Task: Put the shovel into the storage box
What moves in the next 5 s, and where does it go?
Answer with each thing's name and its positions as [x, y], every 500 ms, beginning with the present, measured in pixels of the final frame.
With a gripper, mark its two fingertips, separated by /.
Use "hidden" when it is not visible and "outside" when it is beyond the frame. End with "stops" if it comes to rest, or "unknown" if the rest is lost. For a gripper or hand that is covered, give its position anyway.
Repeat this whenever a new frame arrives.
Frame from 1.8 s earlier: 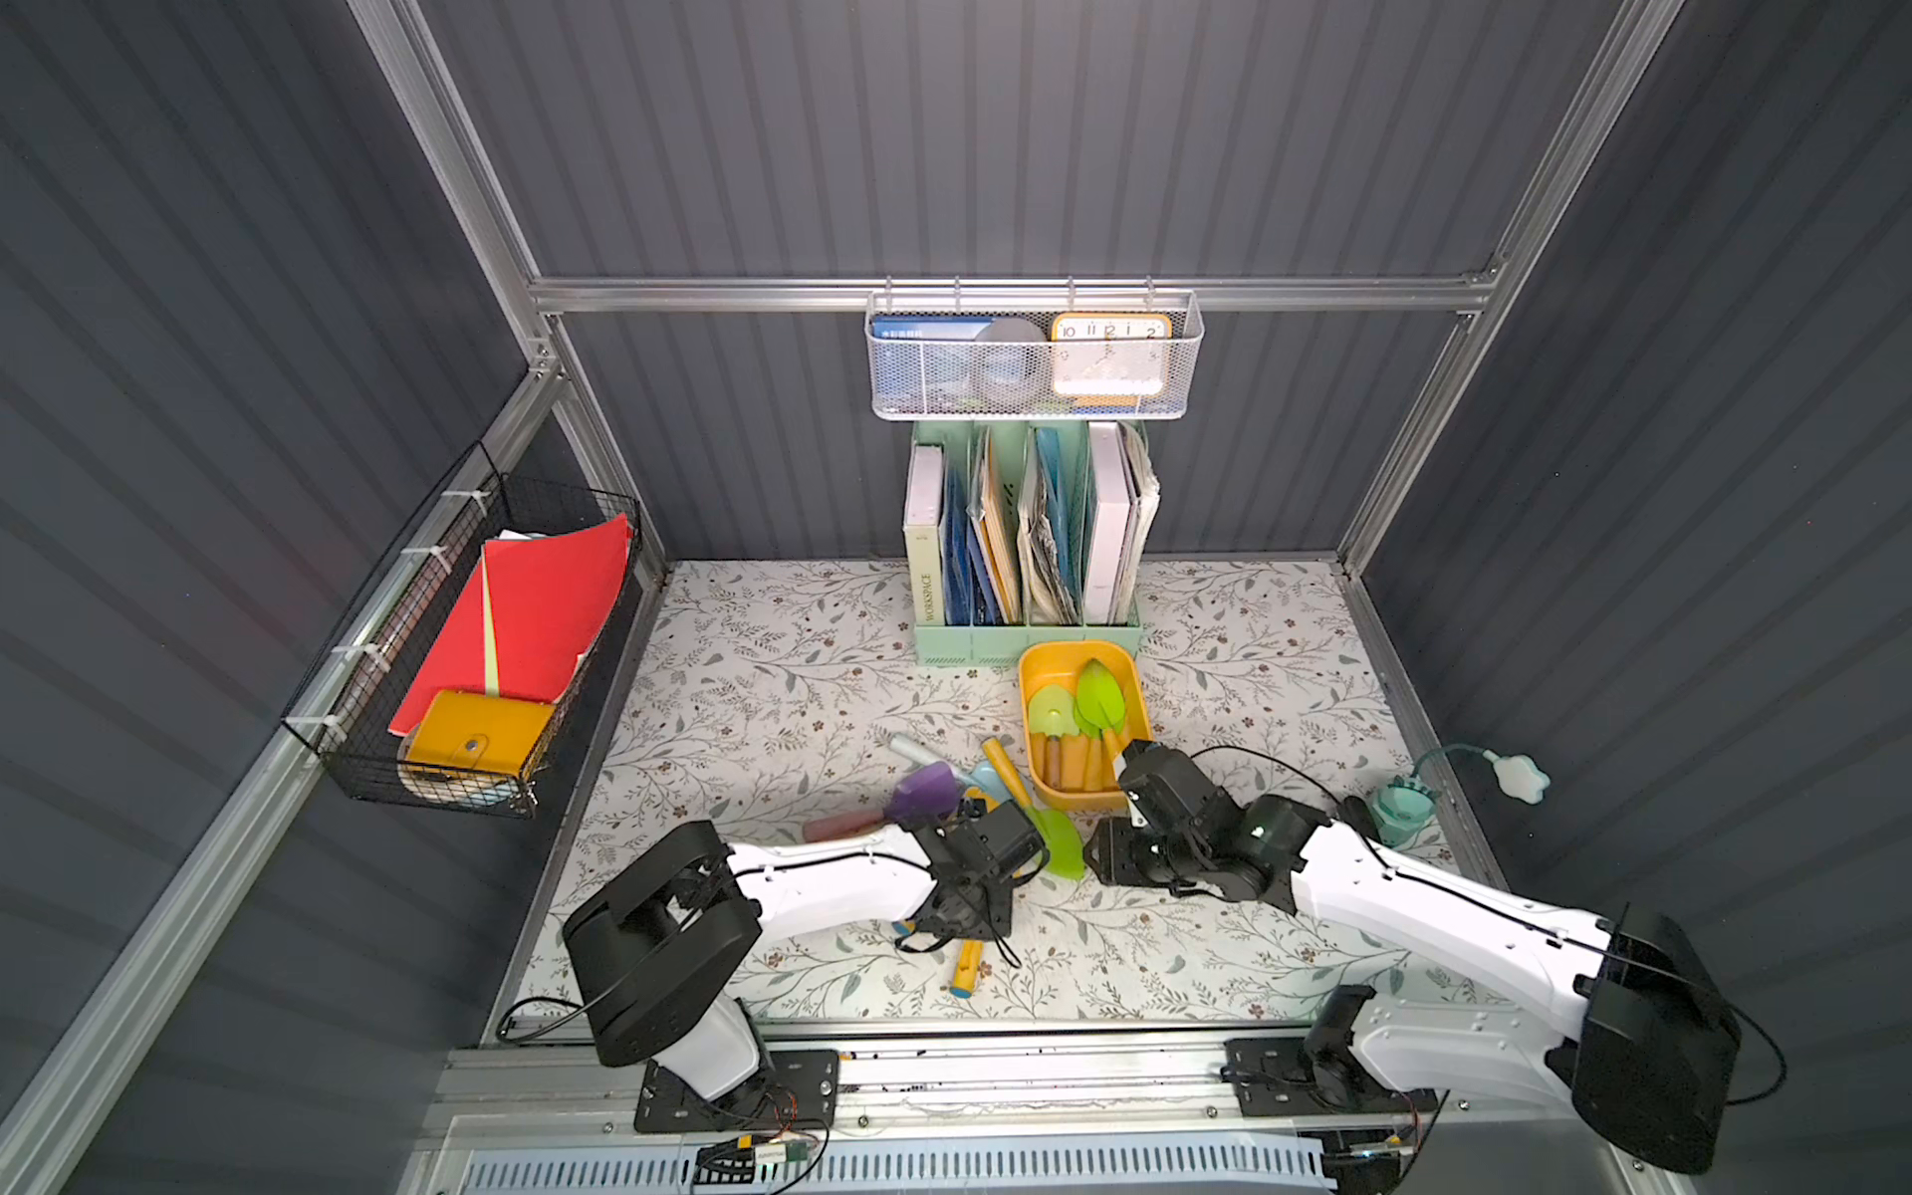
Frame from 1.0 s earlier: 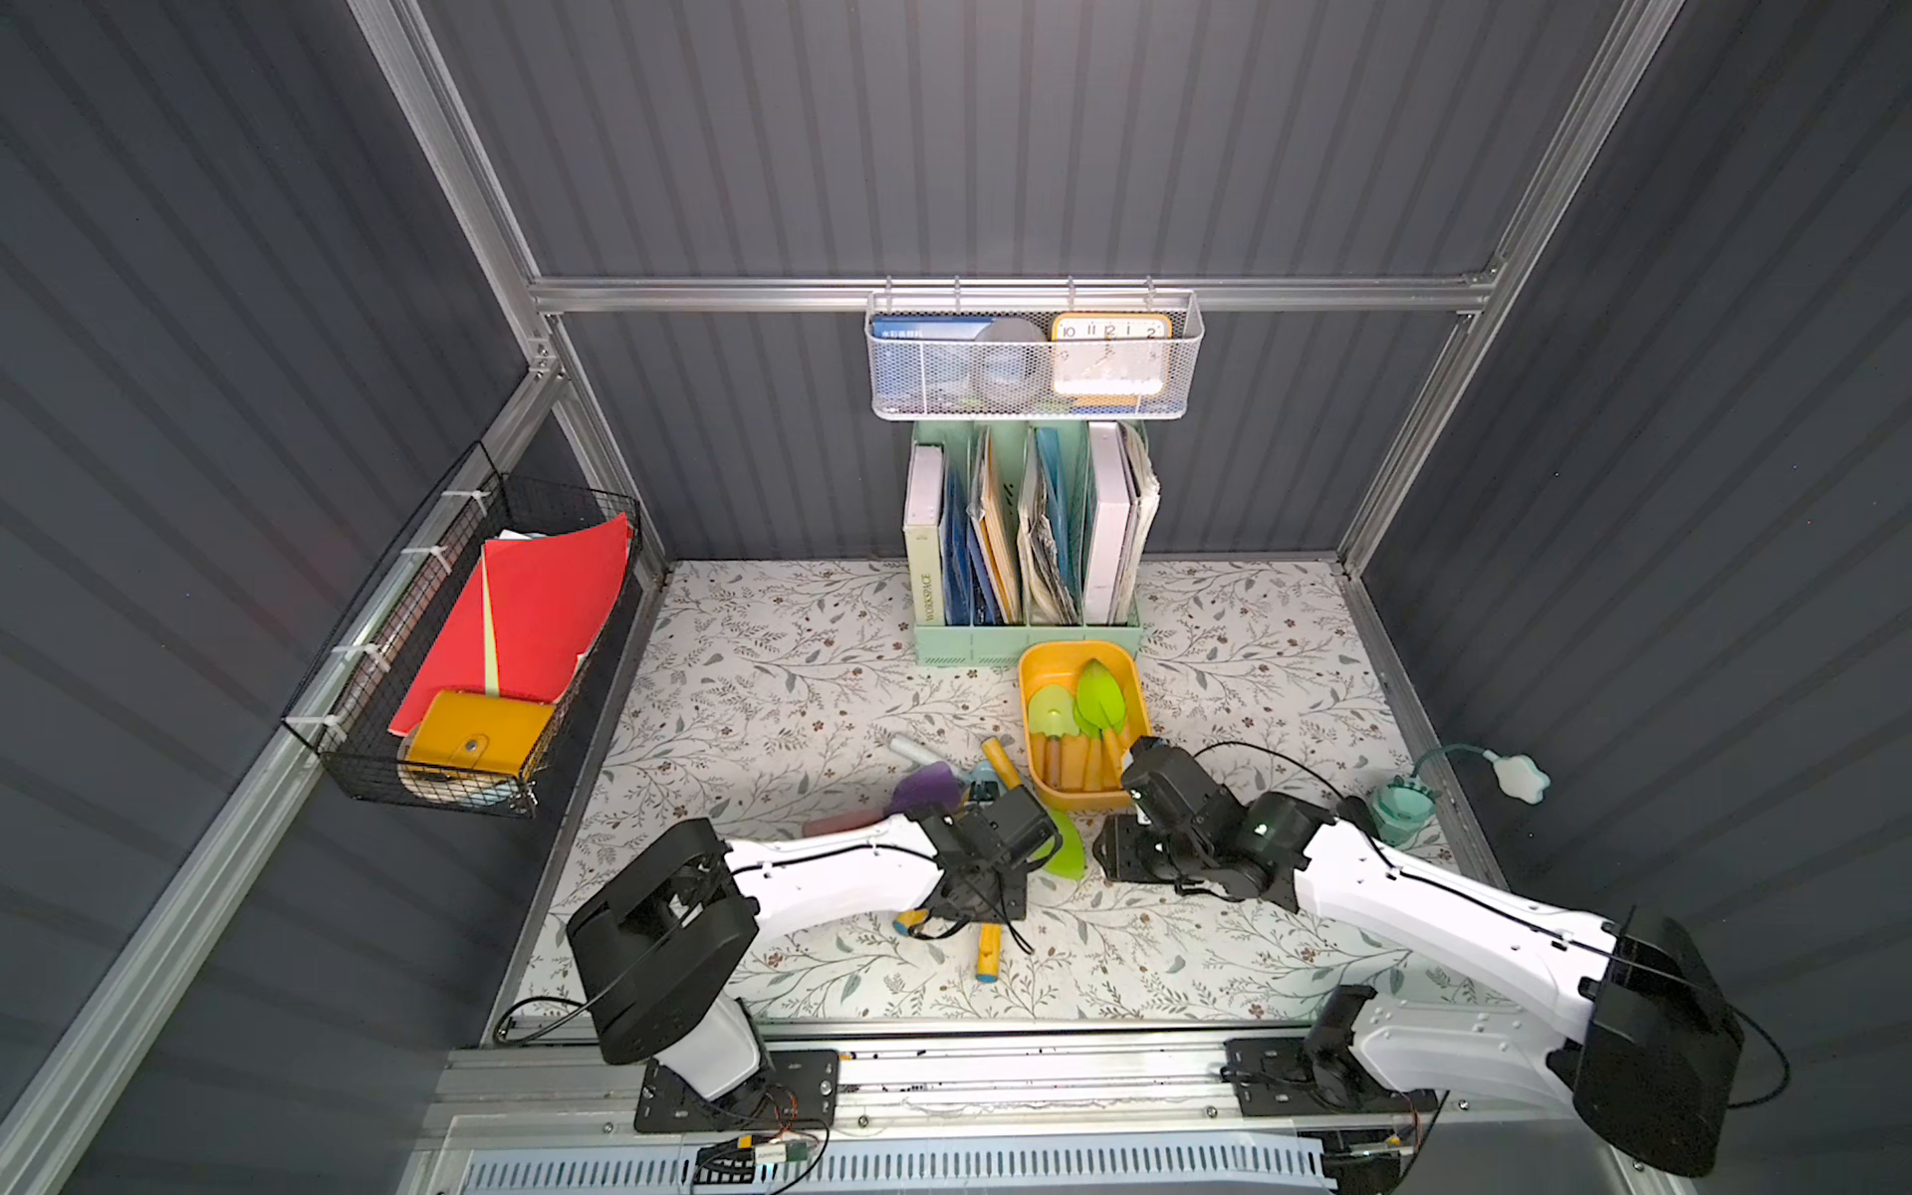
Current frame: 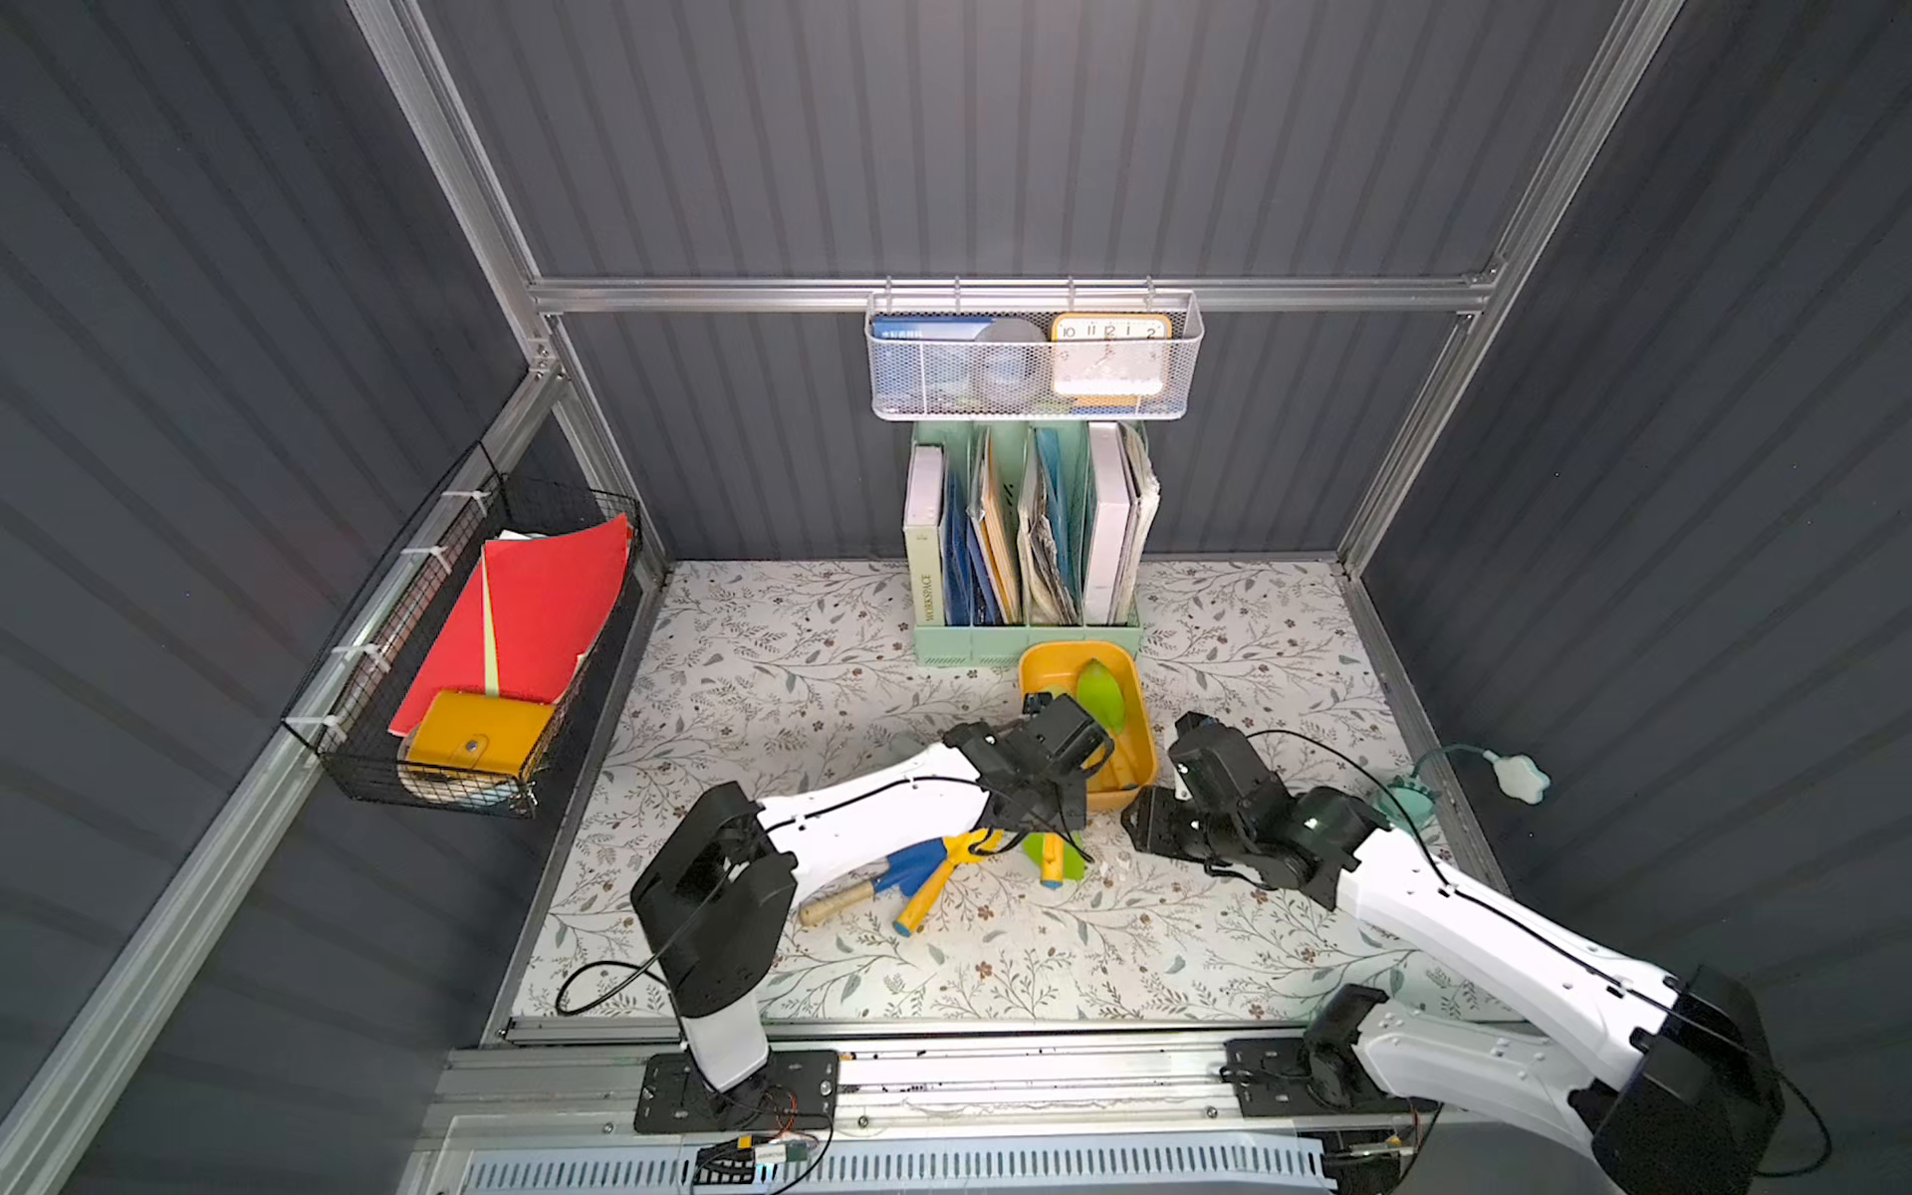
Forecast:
yellow square shovel: [1052, 804] [1081, 714] [1090, 681] [1081, 702] [1079, 717] stops
robot's left gripper: [1050, 806]/[1064, 806] [1067, 715]/[1080, 714] [1079, 685]/[1091, 683] [1075, 703]/[1086, 702] [1069, 719]/[1080, 717] [1061, 719]/[1090, 714] [1052, 708]/[1084, 703] [1019, 725]/[1055, 720] [966, 783]/[1004, 778] [913, 840]/[958, 833] [913, 875]/[956, 868]
robot's right gripper: [1123, 818]/[1153, 822] [1139, 813]/[1169, 819] [1144, 811]/[1175, 818] [1140, 811]/[1170, 818] [1140, 811]/[1170, 818] [1139, 813]/[1169, 820] [1134, 807]/[1165, 814] [1115, 811]/[1146, 816] [1077, 835]/[1107, 836] [1060, 849]/[1089, 849] [1061, 848]/[1090, 849]

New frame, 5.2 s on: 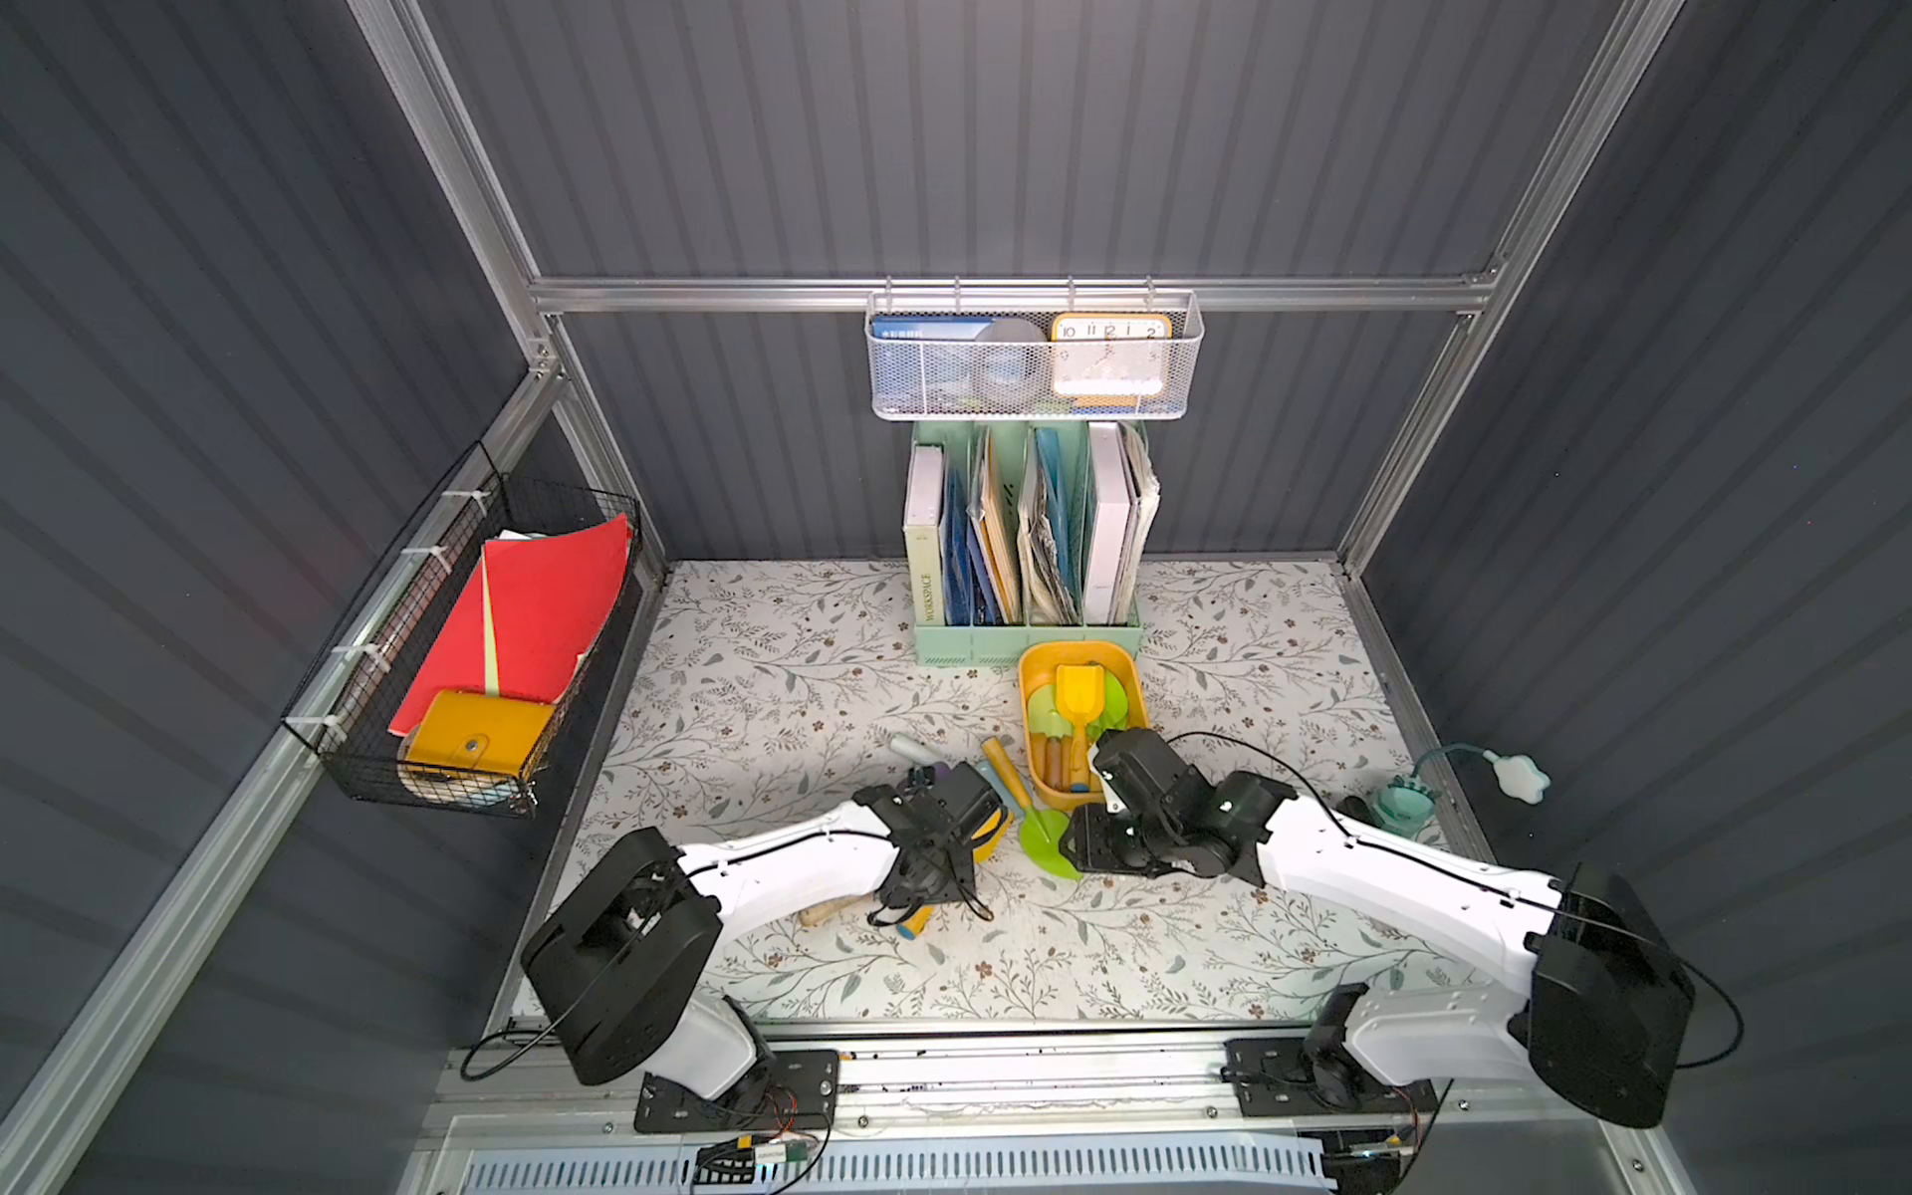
yellow shovel with blue-tipped handle: [956, 866] [966, 877] [973, 881] [986, 855] [1033, 799] [1058, 747] [1068, 724] stops
robot's left gripper: [920, 884]/[960, 879] [940, 899]/[968, 898] [960, 901]/[975, 900] [983, 875]/[998, 874] [1040, 812]/[1055, 810] [1084, 756]/[1099, 755] [1076, 728]/[1090, 727] [1068, 733]/[1082, 732] [1066, 737]/[1080, 736] [1057, 736]/[1084, 734] [1045, 721]/[1077, 718]
robot's right gripper: [1061, 848]/[1091, 848] [1065, 848]/[1094, 849] [1070, 848]/[1099, 849] [1076, 842]/[1105, 843] [1109, 815]/[1139, 819] [1131, 816]/[1161, 822] [1133, 829]/[1162, 836] [1132, 834]/[1161, 840] [1131, 834]/[1161, 841] [1131, 834]/[1160, 840] [1124, 817]/[1156, 822]

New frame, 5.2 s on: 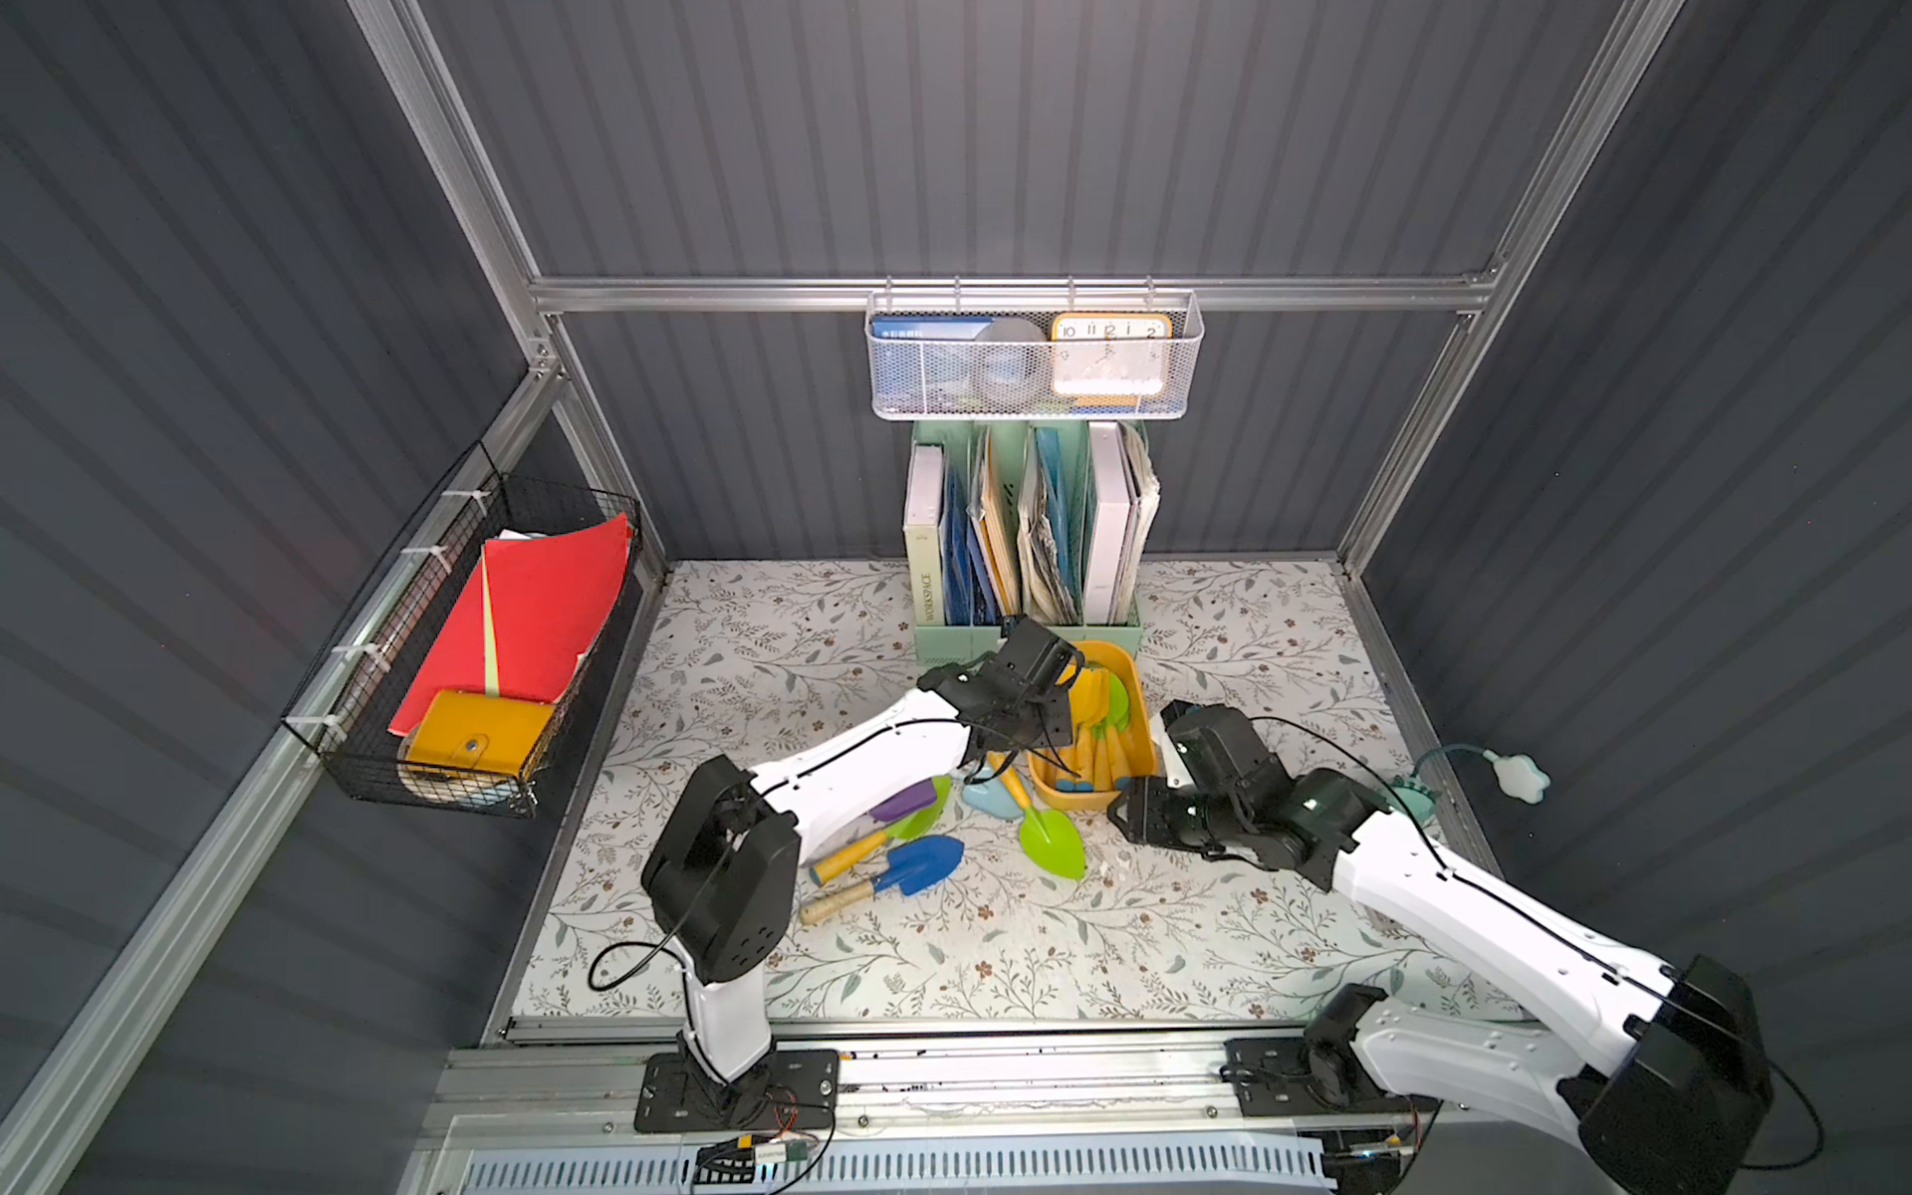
blue shovel with wooden handle: [887, 878] [887, 878] [887, 878] [887, 880] [888, 882] [900, 898] [912, 919] [925, 910] [980, 841] [1051, 761] [1094, 721]
robot's left gripper: [1029, 720]/[1065, 716] [950, 783]/[1000, 777] [879, 847]/[950, 831] [858, 867]/[932, 849] [868, 876]/[938, 860] [888, 888]/[939, 876] [902, 936]/[943, 929] [916, 936]/[929, 934] [976, 852]/[989, 850] [1047, 780]/[1060, 779] [1093, 734]/[1105, 732]
robot's right gripper: [1110, 812]/[1141, 816] [1078, 827]/[1110, 826] [1069, 832]/[1101, 830] [1076, 844]/[1108, 842] [1075, 842]/[1106, 841] [1074, 842]/[1105, 841] [1071, 844]/[1102, 844] [1068, 842]/[1099, 842] [1082, 832]/[1114, 832] [1128, 801]/[1161, 806] [1147, 809]/[1181, 817]

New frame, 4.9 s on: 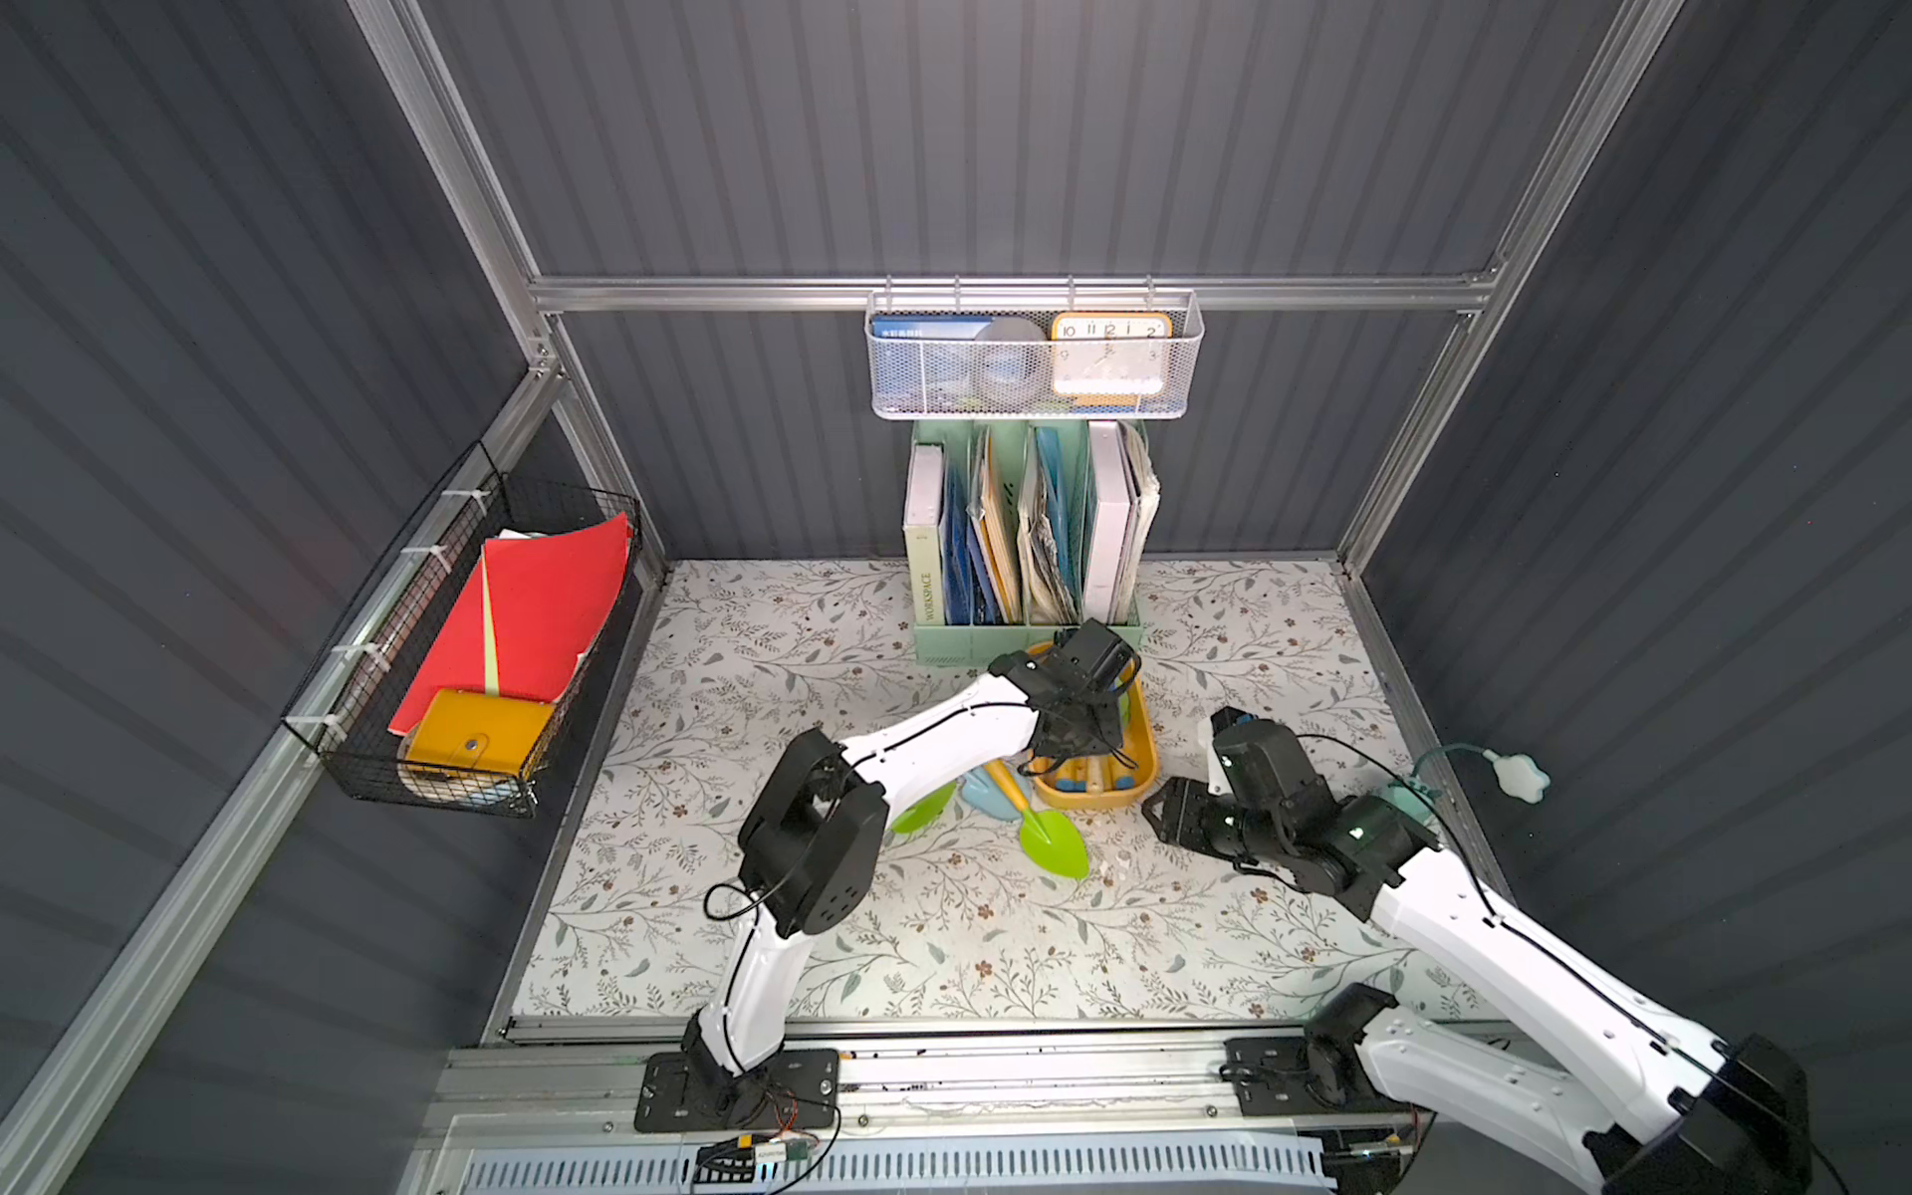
robot's left gripper: [1090, 738]/[1102, 736] [1097, 732]/[1108, 730] [1097, 738]/[1109, 737] [1091, 738]/[1113, 735] [1071, 725]/[1100, 721] [1013, 761]/[1052, 757] [939, 787]/[984, 778] [889, 801]/[938, 789] [841, 811]/[899, 793] [834, 823]/[892, 804] [847, 841]/[895, 826]
robot's right gripper: [1144, 808]/[1178, 816] [1152, 811]/[1185, 819] [1152, 811]/[1185, 820] [1150, 813]/[1184, 822] [1131, 811]/[1164, 819] [1098, 831]/[1131, 833] [1077, 848]/[1110, 848] [1065, 854]/[1098, 852] stops

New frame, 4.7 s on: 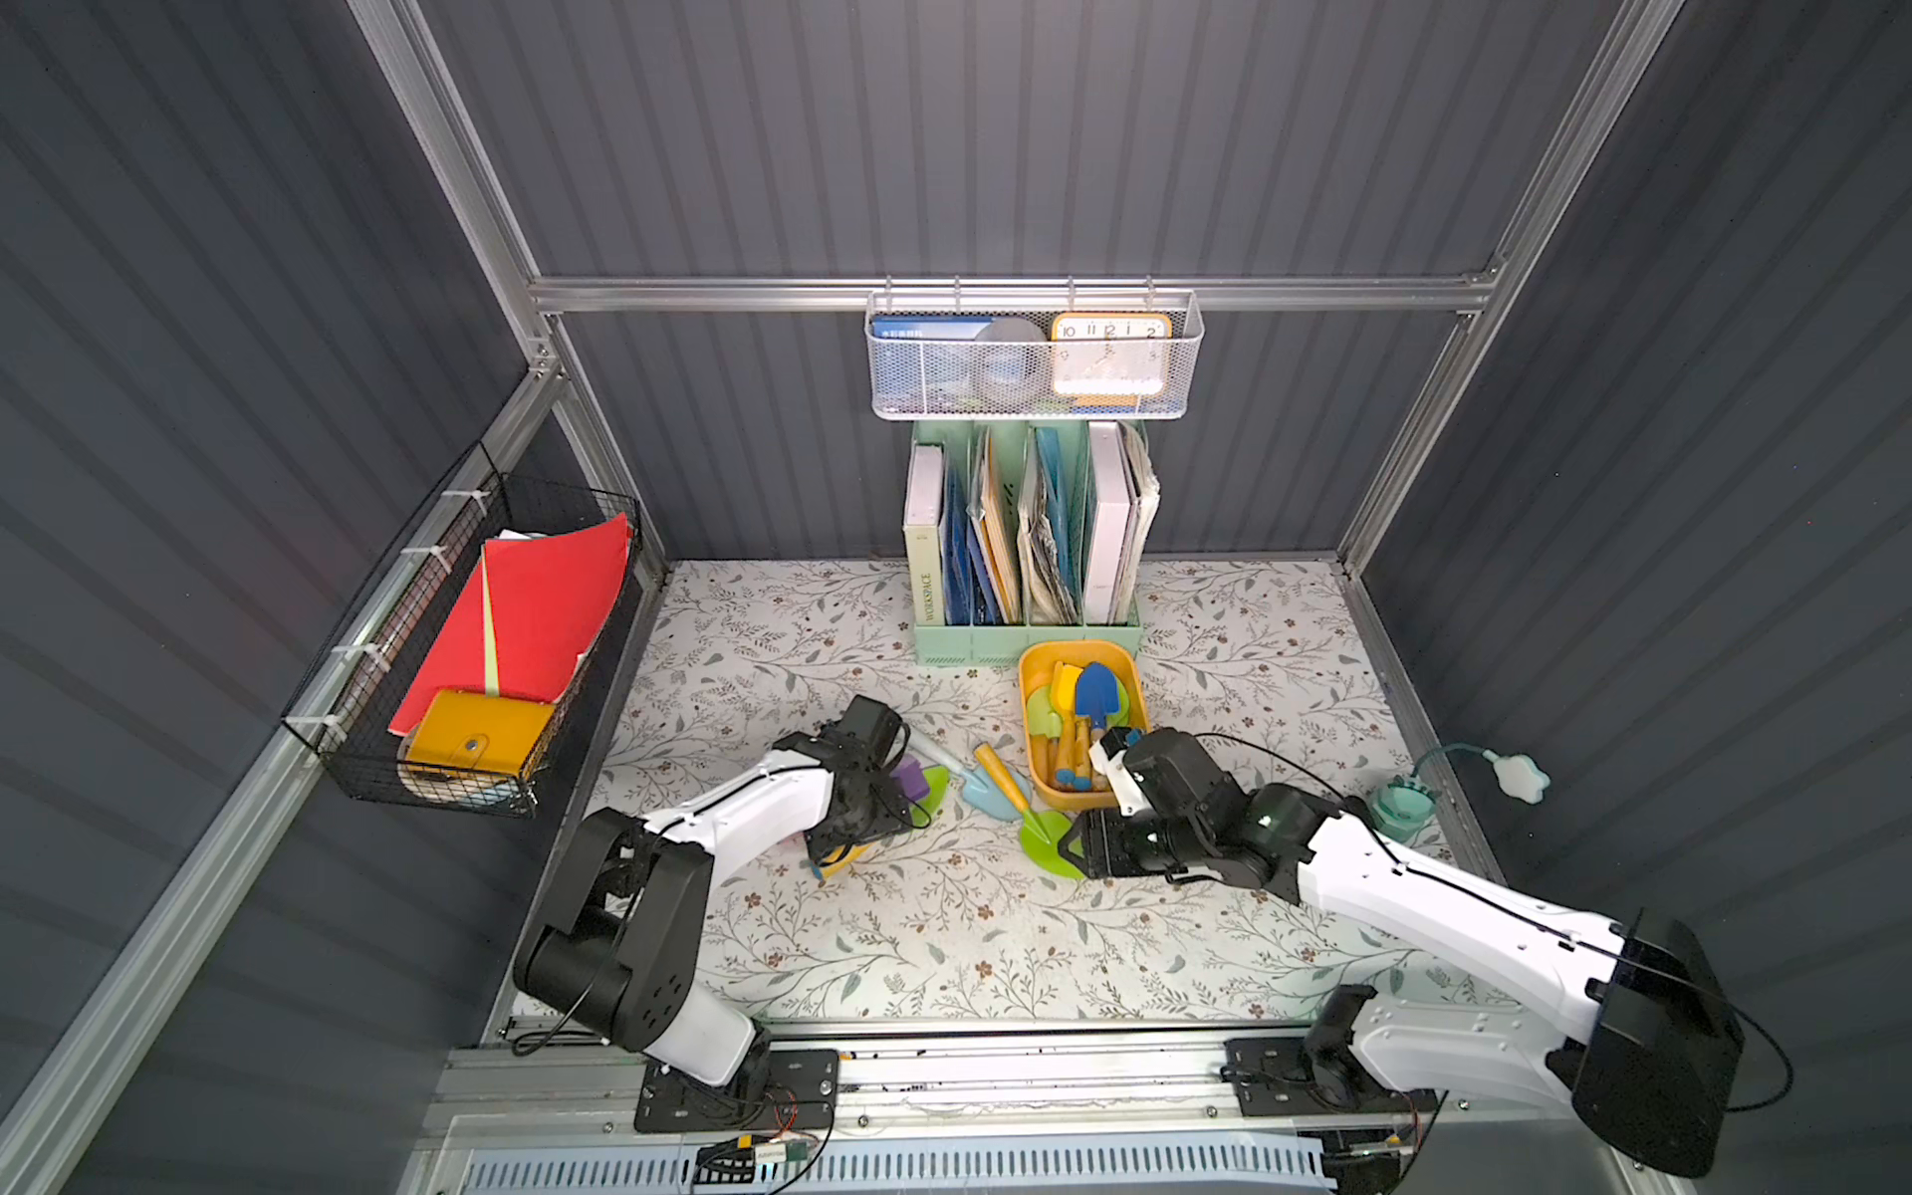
narrow green shovel with yellow handle: [890, 822] [899, 825] [908, 828] [927, 813] [945, 798] [968, 750] [1019, 728] [1042, 722] stops
robot's left gripper: [836, 839]/[893, 821] [863, 854]/[908, 841] [895, 864]/[926, 857] [924, 868]/[941, 865] [943, 841]/[959, 837] [972, 791]/[987, 786] [1022, 764]/[1038, 760] [1053, 743]/[1068, 739] stops
robot's right gripper: [1061, 850]/[1094, 846] [1058, 850]/[1091, 847] [1057, 852]/[1090, 849] [1057, 851]/[1089, 849] [1063, 843]/[1096, 840] [1087, 820]/[1121, 821] [1113, 808]/[1147, 813] stops

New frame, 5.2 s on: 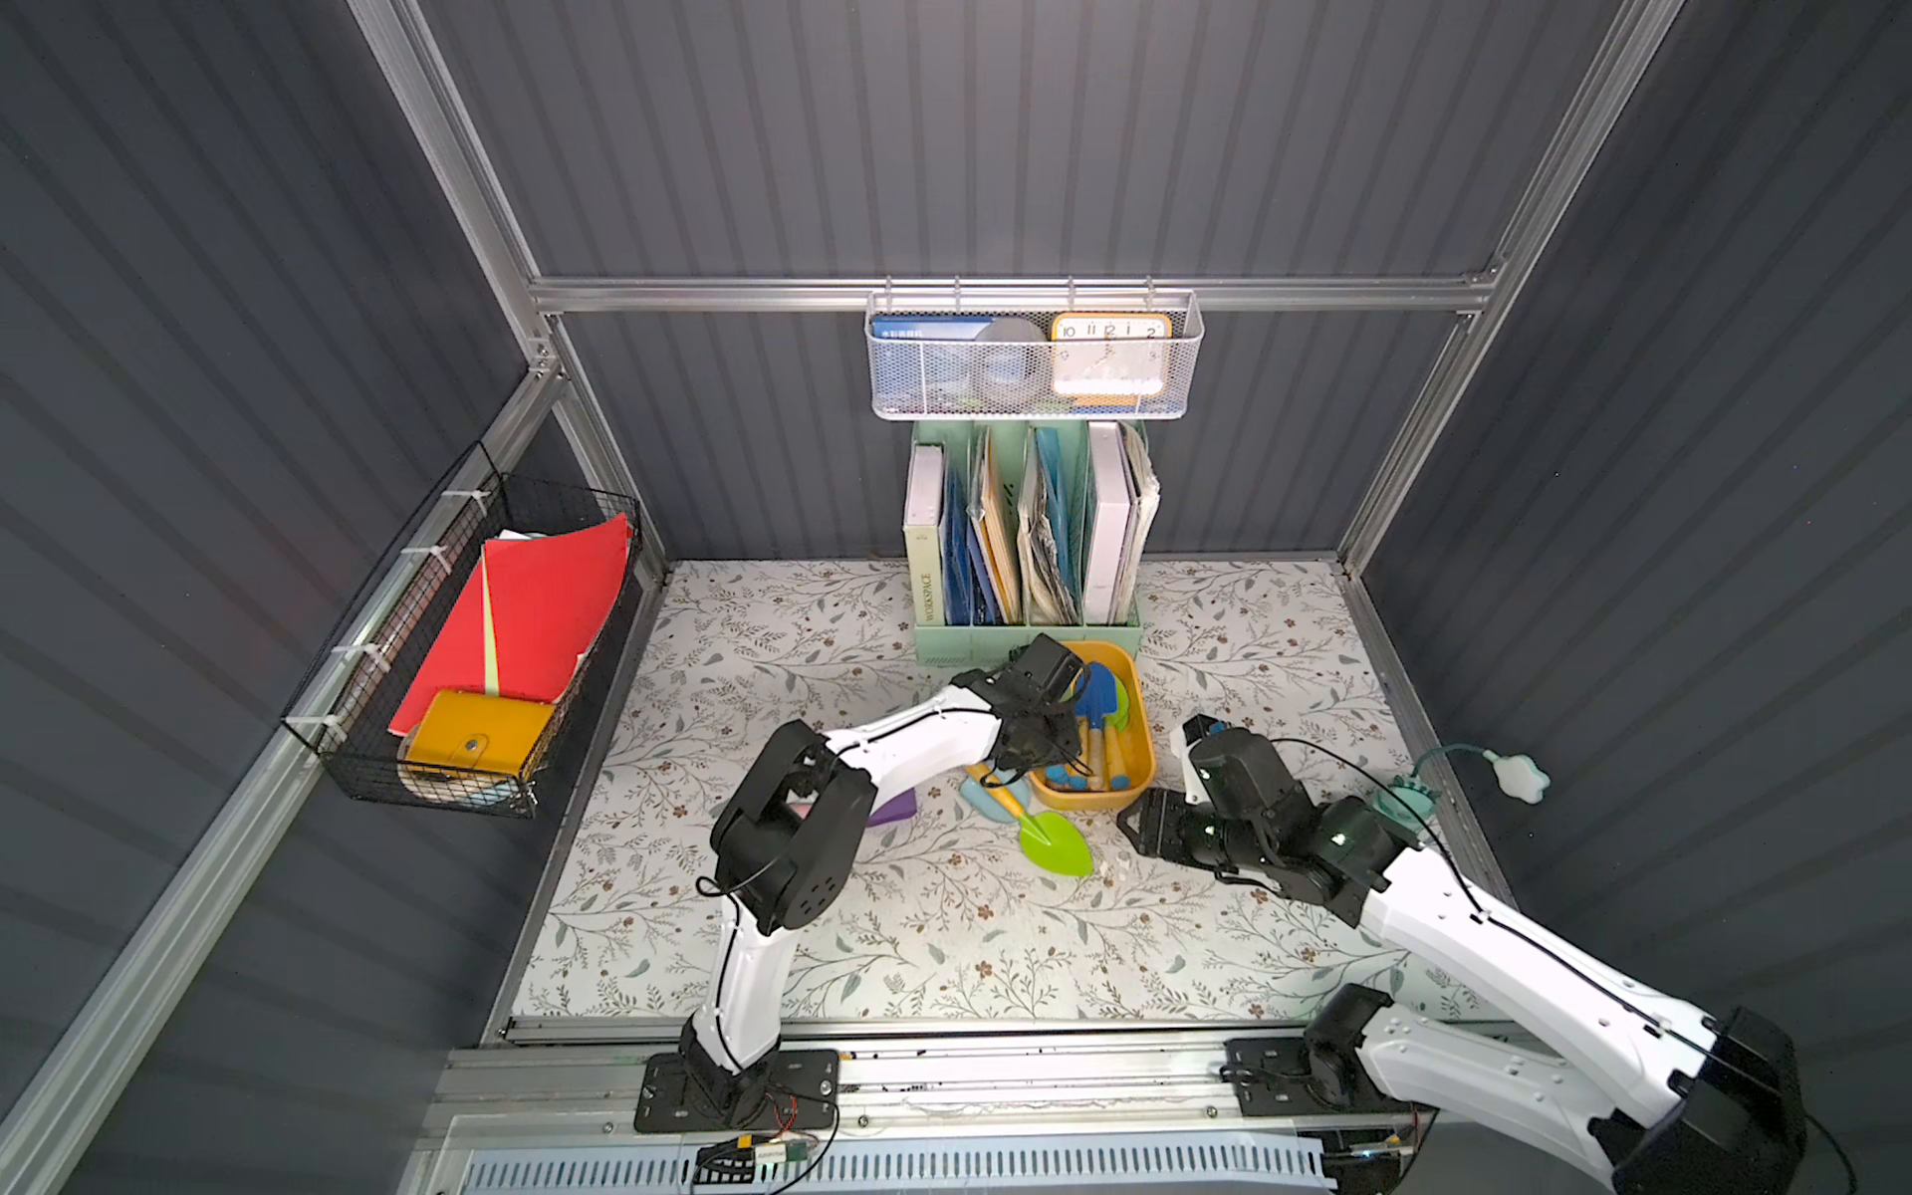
robot's left gripper: [1049, 751]/[1069, 747] [1046, 749]/[1063, 745] [1042, 744]/[1058, 741] [1032, 747]/[1062, 743] [1032, 732]/[1060, 728] [1049, 752]/[1053, 751] [1053, 753]/[1056, 752] [1042, 737]/[1058, 735] [969, 764]/[995, 759] [863, 781]/[921, 760] [798, 790]/[863, 757]
robot's right gripper: [1119, 820]/[1153, 826] [1115, 823]/[1149, 829] [1110, 822]/[1143, 828] [1105, 824]/[1138, 831] [1099, 825]/[1131, 832] [1098, 826]/[1130, 832] [1099, 827]/[1131, 833] [1104, 817]/[1137, 823] [1085, 814]/[1119, 817] [1066, 825]/[1101, 826] [1066, 836]/[1100, 836]

